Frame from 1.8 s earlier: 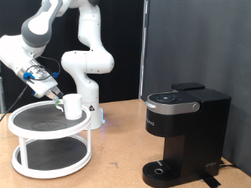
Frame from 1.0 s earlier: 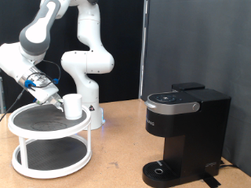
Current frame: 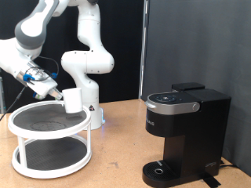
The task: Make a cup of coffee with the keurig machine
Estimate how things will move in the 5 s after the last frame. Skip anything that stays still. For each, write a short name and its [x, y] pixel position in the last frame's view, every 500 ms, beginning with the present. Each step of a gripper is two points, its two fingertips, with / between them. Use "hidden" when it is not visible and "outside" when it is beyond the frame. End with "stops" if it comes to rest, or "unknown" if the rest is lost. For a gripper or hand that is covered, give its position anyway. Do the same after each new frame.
white mug: [72, 100] [72, 91] [79, 89] [92, 95] [102, 103] [108, 109] [110, 118] [114, 130] [120, 140] [130, 143] [143, 146]
gripper: [61, 99]/[61, 99] [61, 86]/[61, 86] [67, 86]/[67, 86] [80, 94]/[80, 94] [92, 101]/[92, 101] [96, 104]/[96, 104] [98, 114]/[98, 114] [103, 126]/[103, 126] [107, 135]/[107, 135] [119, 138]/[119, 138] [132, 141]/[132, 141]

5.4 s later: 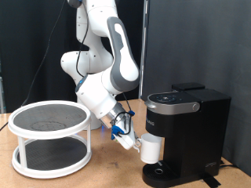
white mug: [150, 148] [153, 154] [153, 156] [154, 159] stops
gripper: [138, 143]/[138, 143] [141, 148]/[141, 148] [144, 151]/[144, 151] [144, 152]/[144, 155] [141, 148]/[143, 157] [138, 148]/[139, 159] [141, 147]/[142, 157] [142, 145]/[145, 155] [138, 145]/[141, 156] [144, 146]/[147, 156] [147, 145]/[150, 155]

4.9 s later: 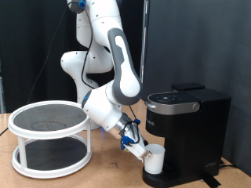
gripper: [147, 145]/[150, 155] [148, 146]/[151, 155] [149, 147]/[152, 155] [148, 146]/[151, 154] [139, 143]/[142, 152] [129, 140]/[130, 148] [132, 132]/[132, 140] [134, 114]/[134, 120] [135, 93]/[134, 97] [135, 72]/[134, 74] [139, 64]/[137, 64]

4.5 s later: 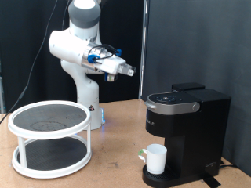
gripper: [135, 72]/[134, 74] [139, 64]/[137, 64] [145, 65]/[151, 66] [149, 67]/[158, 69] [157, 62]/[169, 64] [161, 55]/[177, 56] [163, 59]/[179, 61] [162, 70]/[178, 73] [165, 79]/[173, 81] [167, 85]/[168, 86] [167, 89]/[167, 89]

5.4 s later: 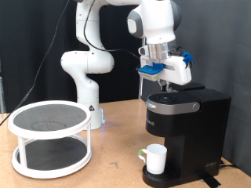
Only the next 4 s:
gripper: [167, 91]/[167, 91] [165, 96]/[165, 96] [165, 99]/[165, 99] [164, 98]/[164, 98] [163, 97]/[163, 97] [160, 97]/[160, 97] [160, 97]/[160, 97] [161, 97]/[161, 97] [163, 96]/[163, 96]

